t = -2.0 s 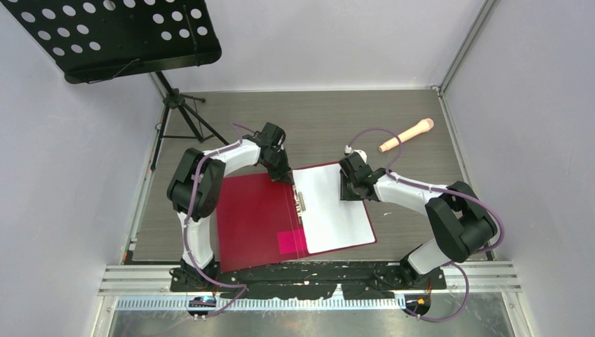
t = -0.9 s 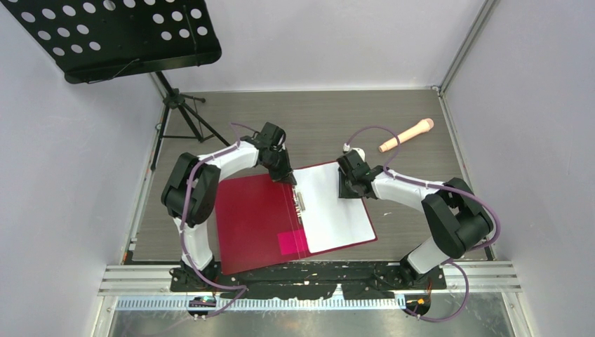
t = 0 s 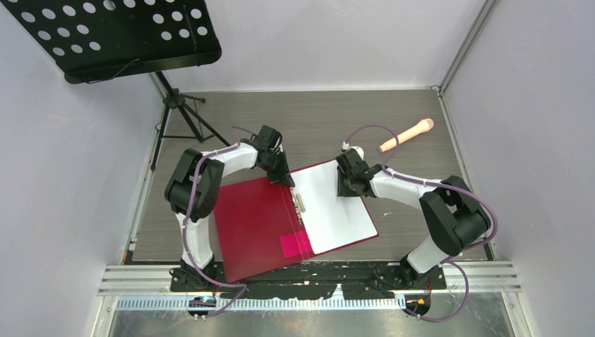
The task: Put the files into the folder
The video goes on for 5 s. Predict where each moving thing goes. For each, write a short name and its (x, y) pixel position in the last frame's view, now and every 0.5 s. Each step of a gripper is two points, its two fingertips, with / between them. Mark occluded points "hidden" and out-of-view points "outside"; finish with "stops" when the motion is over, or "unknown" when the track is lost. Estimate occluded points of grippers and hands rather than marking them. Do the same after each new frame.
red folder: (290, 215) (291, 218) (292, 220) (292, 220) (291, 220) (292, 220) (293, 222) (294, 223) stops
robot's left gripper: (294, 185)/(294, 185) (293, 189)/(294, 189) (299, 193)/(299, 193) (294, 187)/(296, 186) (293, 187)/(295, 187) (297, 195)/(298, 195) (299, 197)/(299, 197) (302, 204)/(302, 204) stops
robot's right gripper: (339, 193)/(346, 193) (339, 192)/(346, 192) (339, 192)/(345, 192) (338, 191)/(345, 191) (338, 190)/(344, 190) (337, 190)/(343, 190) (336, 189)/(342, 189) (336, 189)/(342, 189) (324, 189)/(335, 188) (306, 217)/(316, 213) (306, 219)/(312, 216)

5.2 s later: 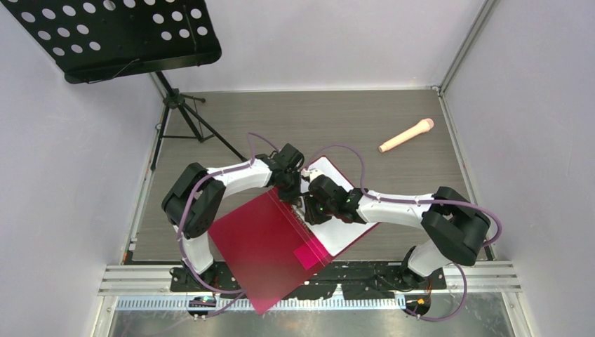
robot's left gripper: (301, 205)/(302, 205) (302, 202)/(303, 202) (297, 199)/(304, 198) (296, 188)/(303, 187) (292, 178)/(296, 177) (294, 196)/(295, 196) (301, 202)/(301, 202) stops
robot's right gripper: (306, 218)/(311, 216) (306, 218)/(309, 217) (304, 215)/(307, 213) (302, 213)/(305, 212) (303, 217)/(306, 216) (303, 217)/(306, 216) (303, 217)/(306, 216) (303, 219)/(308, 217) (302, 213)/(309, 211) (294, 210)/(301, 210) (293, 210)/(299, 210)

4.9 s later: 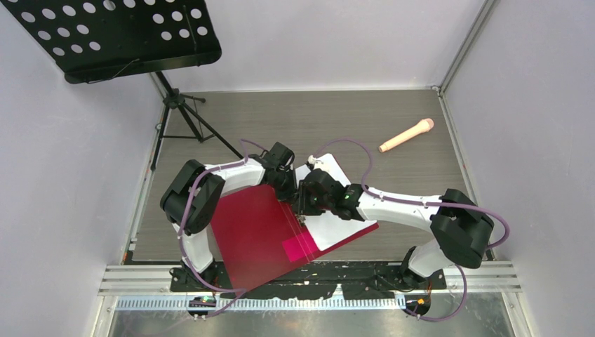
robot's left gripper: (301, 203)/(301, 203) (300, 202)/(300, 202) (301, 191)/(301, 191) (290, 193)/(290, 192) (285, 197)/(288, 196) (288, 202)/(292, 201) (289, 199)/(291, 198) (288, 200)/(291, 200) (289, 201)/(295, 200) stops

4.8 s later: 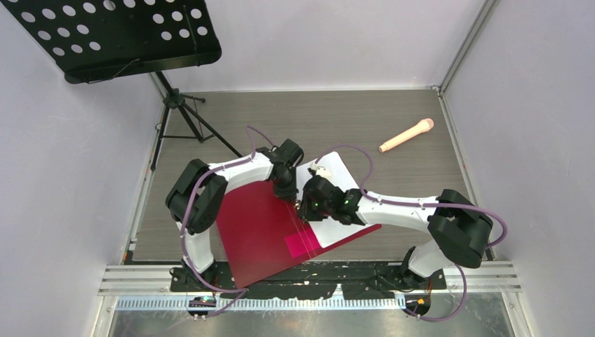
robot's right gripper: (299, 214)/(301, 214) (304, 219)/(306, 219) (305, 221)/(307, 221) (306, 221)/(308, 221) (309, 221)/(311, 221) (309, 221)/(310, 221) (308, 220)/(310, 220) (308, 220)/(310, 220) (308, 220)/(310, 220) (308, 220)/(312, 220) (306, 212)/(313, 212)

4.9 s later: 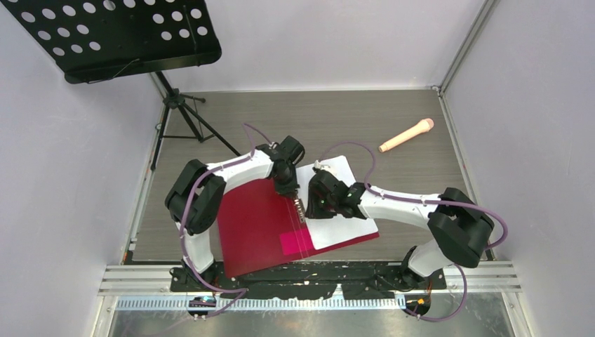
red folder: (291, 213) (291, 213) (292, 213) (294, 212) (295, 208) (295, 204) (300, 204) (309, 205) (315, 207) (311, 208) (307, 209)
white paper sheets: (335, 202) (335, 202) (335, 202) (337, 203) (336, 204) (326, 207) (323, 208) (323, 209) (322, 208) (317, 208) (312, 207)
robot's left gripper: (291, 196)/(295, 196) (238, 191)/(262, 179) (216, 225)/(239, 211) (218, 225)/(240, 211) (232, 197)/(253, 185) (248, 186)/(266, 176) (265, 179)/(286, 172) (272, 181)/(294, 175) (292, 171)/(314, 168) (306, 184)/(328, 178) (314, 194)/(335, 188)
robot's right gripper: (307, 215)/(313, 214) (290, 204)/(309, 198) (297, 209)/(314, 201) (297, 210)/(312, 203) (297, 211)/(309, 206) (282, 211)/(294, 207) (280, 205)/(294, 203) (310, 189)/(326, 189) (336, 188)/(356, 190) (351, 185)/(373, 189) (352, 186)/(375, 190)

